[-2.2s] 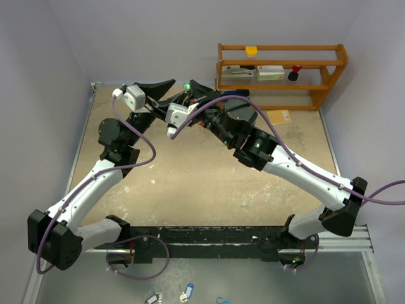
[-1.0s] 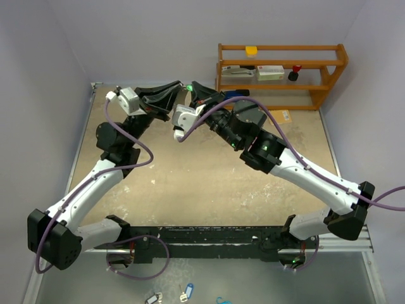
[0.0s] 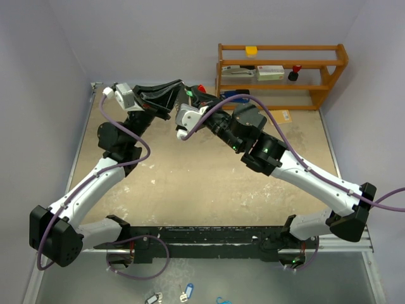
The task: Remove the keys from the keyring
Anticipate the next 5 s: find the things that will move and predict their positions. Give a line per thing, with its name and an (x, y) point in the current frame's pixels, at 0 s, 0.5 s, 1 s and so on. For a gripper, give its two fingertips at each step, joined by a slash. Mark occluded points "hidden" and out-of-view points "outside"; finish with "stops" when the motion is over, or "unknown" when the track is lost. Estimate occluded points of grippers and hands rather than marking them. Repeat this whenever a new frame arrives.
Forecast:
key with green tag: (189, 92) (187, 91) (187, 91) (188, 88) (188, 86) (187, 88) (187, 92) (193, 88) (200, 84) (206, 85) (206, 87)
metal keyring holder with red handle: (188, 101) (189, 99) (191, 100) (192, 104) (193, 107) (192, 110) (192, 114) (196, 112) (196, 113) (202, 115) (197, 113)
robot's left gripper: (181, 79)/(182, 80) (180, 78)/(180, 78) (180, 78)/(181, 79) (182, 78)/(183, 79) (183, 80)/(184, 81) (183, 86)/(184, 87) (185, 98)/(186, 99) (186, 102)/(188, 105) (175, 89)/(188, 107) (164, 71)/(175, 78) (175, 70)/(184, 81)
robot's right gripper: (190, 90)/(190, 89) (189, 89)/(189, 89) (189, 89)/(189, 88) (192, 86)/(192, 85) (191, 81)/(191, 81) (190, 81)/(190, 81) (191, 85)/(191, 84) (194, 86)/(194, 85) (205, 75)/(205, 74) (208, 77)/(208, 77) (207, 80)/(207, 80)

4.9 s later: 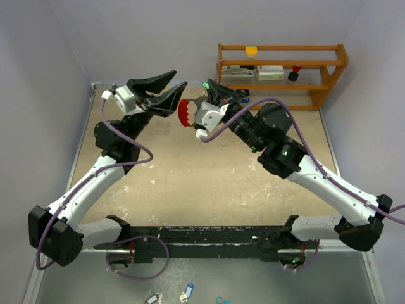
key with green tag: (206, 87) (205, 87) (204, 87) (204, 87) (204, 87) (201, 88) (195, 87) (195, 85) (195, 85) (197, 97) (201, 112)
metal keyring holder with red handle: (196, 113) (203, 112) (201, 115) (200, 115) (202, 114) (198, 114) (196, 114) (199, 113) (199, 112) (195, 120) (198, 133)
robot's left gripper: (176, 71)/(185, 81) (188, 77)/(194, 86) (192, 80)/(196, 89) (190, 80)/(195, 87) (175, 78)/(182, 83) (174, 79)/(181, 84) (176, 88)/(182, 95) (182, 92)/(188, 98) (180, 88)/(187, 94) (181, 85)/(188, 92) (170, 83)/(179, 88)
robot's right gripper: (207, 80)/(208, 80) (206, 80)/(206, 80) (206, 79)/(207, 79) (206, 80)/(206, 79) (205, 80)/(206, 79) (203, 80)/(203, 80) (196, 83)/(196, 82) (197, 79)/(197, 79) (198, 79)/(198, 78) (197, 87)/(197, 86) (203, 113)/(203, 112)

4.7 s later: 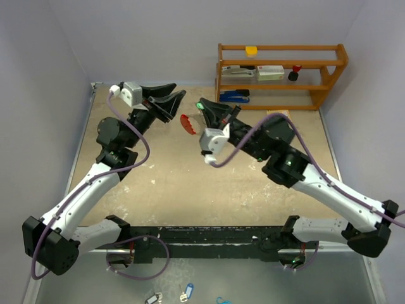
key with green tag: (200, 107) (203, 116) (205, 126) (206, 129) (198, 111) (191, 93) (192, 86) (193, 84) (193, 84) stops
metal keyring holder with red handle: (196, 127) (199, 138) (202, 150) (204, 153) (198, 140) (191, 126) (193, 119) (192, 113) (191, 110) (193, 110) (193, 113)
robot's left gripper: (176, 83)/(184, 89) (171, 83)/(180, 88) (173, 83)/(182, 89) (176, 84)/(185, 90) (160, 79)/(170, 87) (167, 79)/(178, 87) (173, 82)/(183, 93) (181, 86)/(189, 96) (180, 82)/(189, 94) (185, 83)/(194, 95) (183, 82)/(192, 91)
robot's right gripper: (199, 100)/(199, 99) (202, 121)/(202, 121) (201, 124)/(202, 123) (201, 120)/(201, 119) (187, 95)/(187, 94) (191, 86)/(191, 85) (194, 79)/(194, 79) (195, 78)/(195, 78) (194, 79)/(194, 78) stops

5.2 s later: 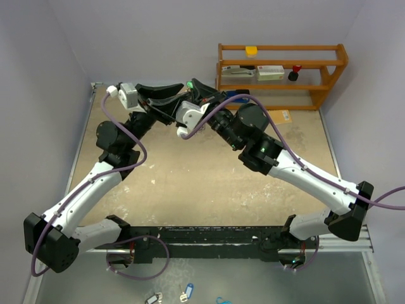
key with green tag: (190, 86) (189, 86) (190, 88) (190, 89) (190, 91) (188, 92) (184, 95) (186, 95) (193, 92) stops
metal keyring holder with red handle: (193, 110) (189, 107) (188, 106) (186, 104) (184, 104) (181, 102) (179, 107) (186, 116) (192, 115) stops
robot's left gripper: (183, 84)/(189, 90) (181, 83)/(188, 90) (185, 86)/(186, 87) (181, 84)/(181, 85) (178, 81)/(179, 82) (175, 82)/(176, 82) (175, 80)/(175, 81) (155, 81)/(161, 85) (165, 81)/(175, 87) (176, 79)/(187, 90) (177, 81)/(189, 94)
robot's right gripper: (191, 80)/(191, 80) (190, 81)/(190, 80) (189, 81)/(189, 81) (191, 83)/(191, 83) (192, 87)/(192, 86) (191, 86)/(191, 86) (185, 91)/(185, 91) (189, 88)/(189, 88) (195, 85)/(195, 85) stops

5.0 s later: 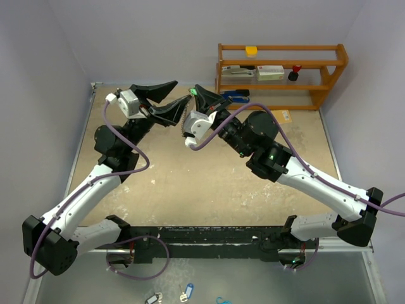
key with green tag: (193, 92) (193, 92) (192, 92) (191, 93) (189, 94) (186, 95) (185, 93) (183, 94) (182, 94) stops
metal keyring holder with red handle: (192, 118) (193, 116) (192, 117) (188, 119) (185, 116) (183, 112) (184, 113) (184, 115) (181, 116) (180, 117) (178, 116)
robot's left gripper: (177, 81)/(189, 94) (168, 81)/(181, 93) (166, 86)/(178, 95) (163, 88)/(176, 96) (168, 90)/(184, 103) (160, 91)/(177, 106) (168, 93)/(180, 108) (174, 90)/(186, 105) (171, 90)/(185, 103) (164, 85)/(179, 97) (170, 87)/(179, 94)
robot's right gripper: (194, 86)/(195, 85) (194, 86)/(195, 86) (194, 86)/(194, 85) (194, 87)/(194, 86) (189, 89)/(189, 89) (188, 89)/(188, 89) (185, 87)/(186, 87) (185, 88)/(185, 87) (184, 89)/(184, 88) stops

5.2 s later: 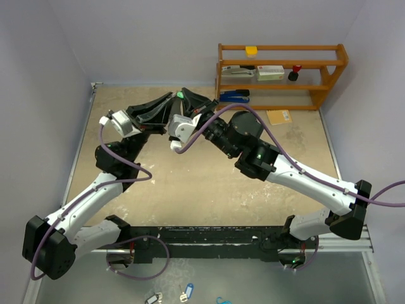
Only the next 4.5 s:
key with green tag: (180, 95) (179, 96) (179, 97) (180, 98) (182, 97) (186, 97) stops
metal keyring holder with red handle: (177, 116) (175, 118) (175, 118) (175, 119) (177, 122) (183, 120) (187, 117) stops
robot's left gripper: (171, 92)/(173, 94) (168, 96)/(169, 97) (165, 98)/(166, 100) (164, 100)/(166, 101) (167, 100)/(168, 102) (172, 94)/(182, 106) (165, 94)/(178, 107) (165, 93)/(179, 111) (172, 91)/(185, 107) (171, 90)/(181, 100)
robot's right gripper: (181, 89)/(181, 89) (181, 90)/(182, 89) (181, 90)/(181, 90) (182, 91)/(182, 90) (184, 90)/(185, 90) (187, 93)/(187, 92) stops

